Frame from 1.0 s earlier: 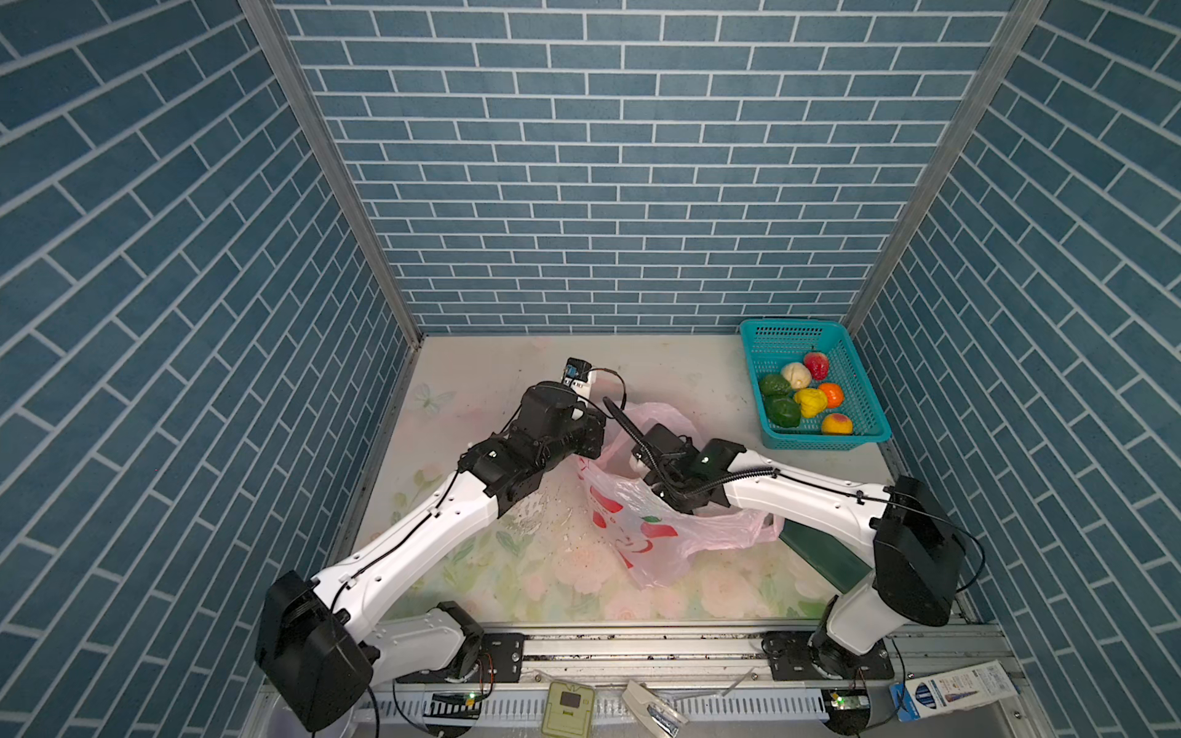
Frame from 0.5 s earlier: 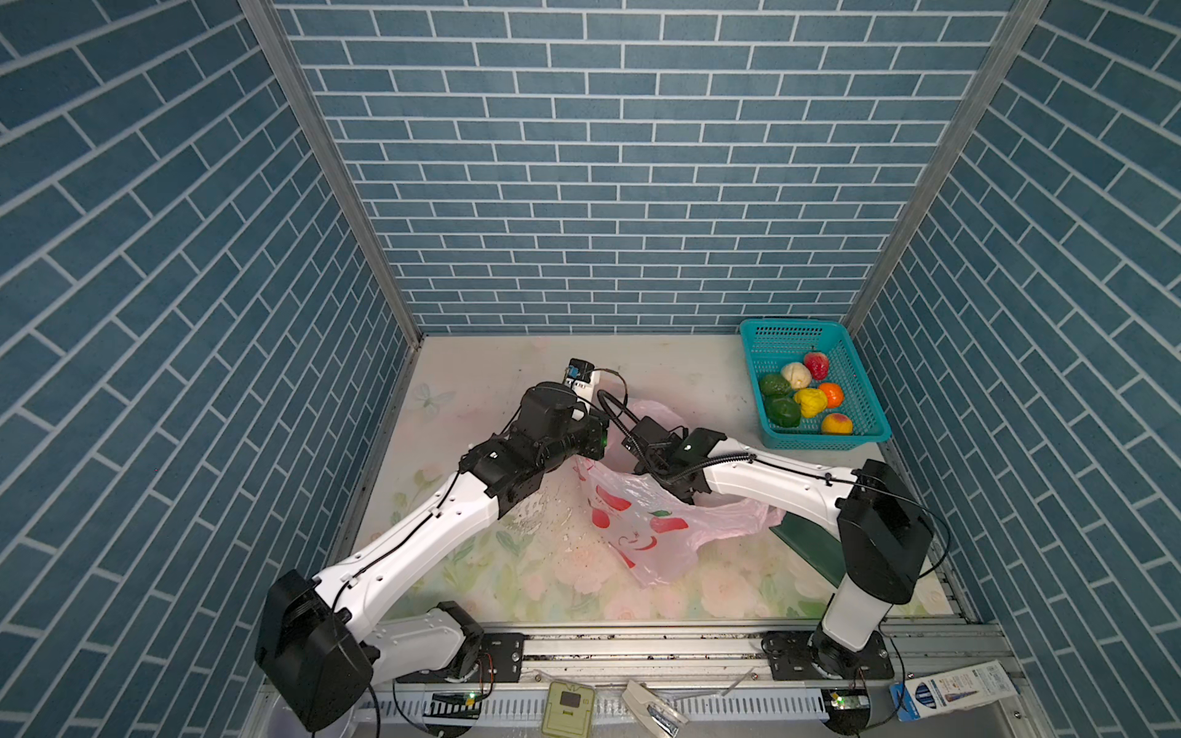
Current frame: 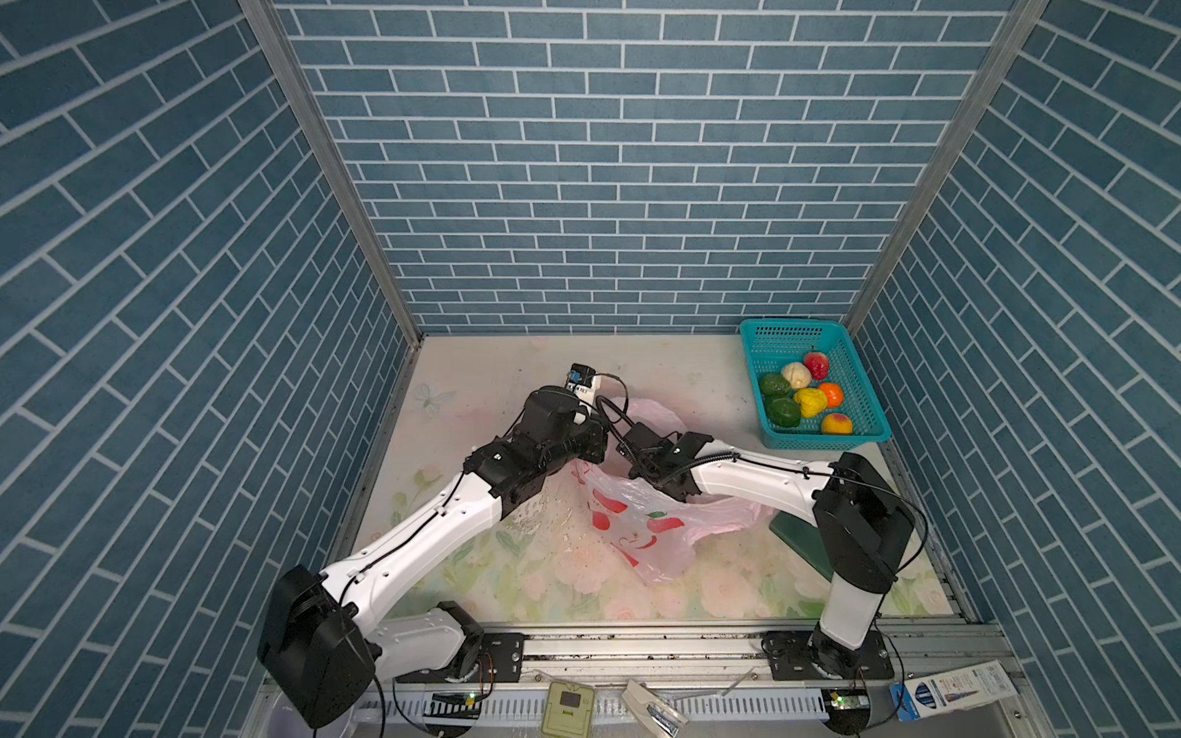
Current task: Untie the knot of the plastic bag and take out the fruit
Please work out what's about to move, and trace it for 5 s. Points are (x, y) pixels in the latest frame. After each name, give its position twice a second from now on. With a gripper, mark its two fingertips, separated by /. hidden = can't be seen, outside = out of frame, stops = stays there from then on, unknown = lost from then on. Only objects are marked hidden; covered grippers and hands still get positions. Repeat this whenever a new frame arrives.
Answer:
light green round fruit: hidden hidden hidden (648, 470) (660, 450) (705, 415) (774, 380) (785, 365) (781, 361) (774, 356) (770, 358)
robot's right gripper: (625, 514)/(657, 512) (627, 513)/(654, 512) (628, 494)/(655, 495) (635, 464)/(661, 468) (648, 440)/(675, 447) (698, 402)/(723, 415) (774, 366)/(796, 383) (782, 348)/(801, 364) (775, 348)/(798, 367) (780, 337)/(807, 359) (774, 365)/(803, 387)

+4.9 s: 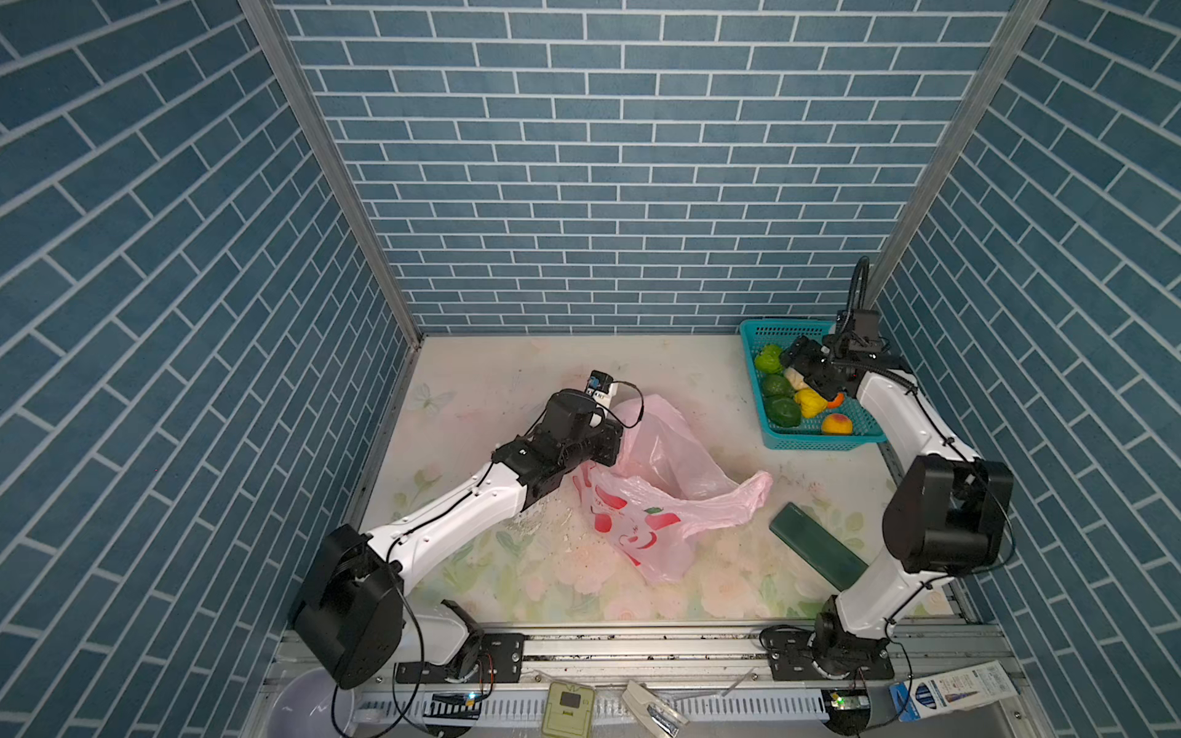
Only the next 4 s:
pink plastic bag: (662, 489) (659, 446) (660, 427) stops
robot's left gripper: (618, 425)/(619, 425) (616, 363)/(617, 363) (609, 338)/(644, 346) (580, 340)/(626, 352) (531, 403)/(579, 413) (480, 426)/(530, 431) (458, 434)/(506, 436) stops
robot's right gripper: (779, 355)/(808, 378) (766, 411)/(797, 434) (769, 426)/(800, 451) (772, 431)/(811, 456) (790, 430)/(834, 452) (786, 432)/(831, 444) (789, 420)/(834, 429) stops

